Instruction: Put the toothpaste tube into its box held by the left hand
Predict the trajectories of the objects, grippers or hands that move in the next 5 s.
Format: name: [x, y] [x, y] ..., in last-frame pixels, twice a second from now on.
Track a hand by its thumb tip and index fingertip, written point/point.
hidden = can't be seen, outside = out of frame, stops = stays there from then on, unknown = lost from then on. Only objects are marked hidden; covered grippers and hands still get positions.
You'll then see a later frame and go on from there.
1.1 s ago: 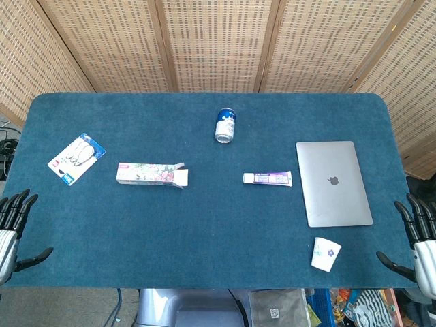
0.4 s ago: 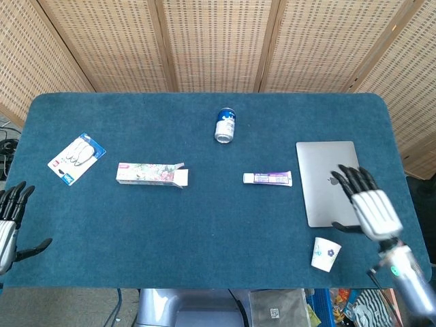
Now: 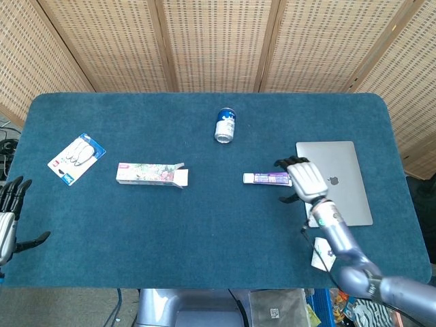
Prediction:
purple and white toothpaste tube: [268, 178] [268, 178] [268, 178] [268, 179] [270, 178] [288, 176] [302, 179] [307, 177] [307, 173] [293, 164] [275, 157]
floral toothpaste box: [152, 174] [152, 174] [152, 174] [152, 174] [152, 174] [152, 174] [152, 174] [156, 172] [170, 168] [200, 169] [221, 167]
left robot hand: [50, 232]/[31, 180] [49, 228]/[31, 176] [48, 227]/[30, 175] [50, 227]/[32, 175] [59, 218]/[45, 166] [99, 193]/[109, 146] [136, 189]/[150, 147] [146, 186]/[154, 157] [160, 181]/[163, 157] [190, 184]/[193, 159] [211, 183]/[213, 155]
right robot hand: [280, 199]/[275, 164] [259, 194]/[253, 164] [270, 191]/[264, 166] [277, 189]/[270, 168] [278, 188]/[274, 170] [299, 187]/[296, 170] [313, 189]/[310, 172] [317, 187]/[315, 170] [318, 183]/[315, 166] [305, 175]/[296, 154] [282, 169]/[270, 148]

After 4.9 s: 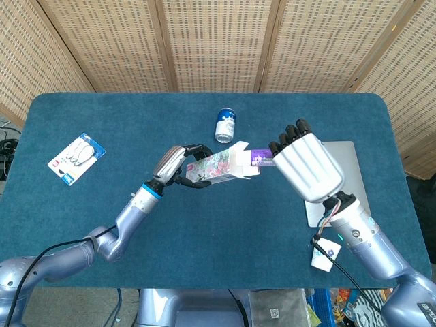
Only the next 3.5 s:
floral toothpaste box: [220, 166] [226, 168] [229, 170] [232, 173] [236, 173] [216, 168] [175, 179] [169, 185]
left robot hand: [210, 183]/[212, 155] [217, 184]/[219, 156] [220, 187]/[222, 158] [223, 189]/[227, 161] [228, 187]/[230, 159] [203, 183]/[206, 157] [163, 191]/[167, 167] [157, 197]/[161, 174]
right robot hand: [283, 169]/[272, 147] [275, 170]/[265, 153] [270, 174]/[261, 159] [266, 176]/[259, 160] [262, 179]/[227, 148] [308, 161]/[289, 115] [369, 169]/[359, 119] [365, 183]/[358, 134]

